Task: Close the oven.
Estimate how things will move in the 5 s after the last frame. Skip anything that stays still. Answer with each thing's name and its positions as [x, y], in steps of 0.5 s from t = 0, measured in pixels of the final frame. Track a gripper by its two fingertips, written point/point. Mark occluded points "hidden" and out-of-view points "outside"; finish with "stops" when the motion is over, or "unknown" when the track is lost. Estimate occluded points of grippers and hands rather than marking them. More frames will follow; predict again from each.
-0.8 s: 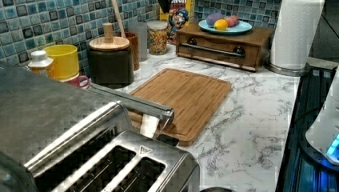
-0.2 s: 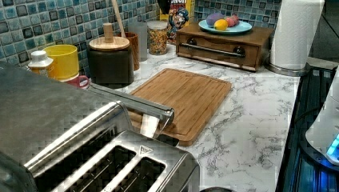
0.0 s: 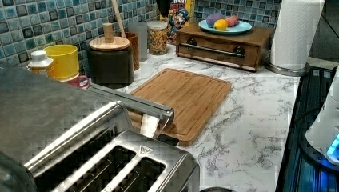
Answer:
silver toaster oven door: [120, 115] [120, 115] [120, 115] [120, 115] [120, 115] [120, 115] [120, 115] [119, 114] [118, 112] [115, 109] [112, 105]
black robot gripper: [165, 18]/[163, 16] [165, 44]/[163, 42] [165, 61]/[162, 59] [162, 76]/[159, 74] [154, 95]/[151, 93] [144, 105]/[141, 103] [136, 107]/[133, 105] [135, 106]/[131, 104] [133, 103]/[130, 101] [130, 97]/[127, 95] [127, 91]/[123, 89]

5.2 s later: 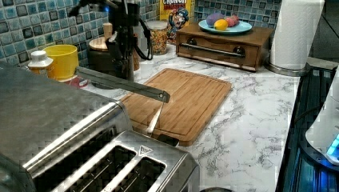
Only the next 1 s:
silver toaster oven door: [110, 103] [88, 98] [83, 97]
black robot gripper: [125, 87]/[121, 85] [77, 86]/[73, 84] [69, 86]/[65, 84]

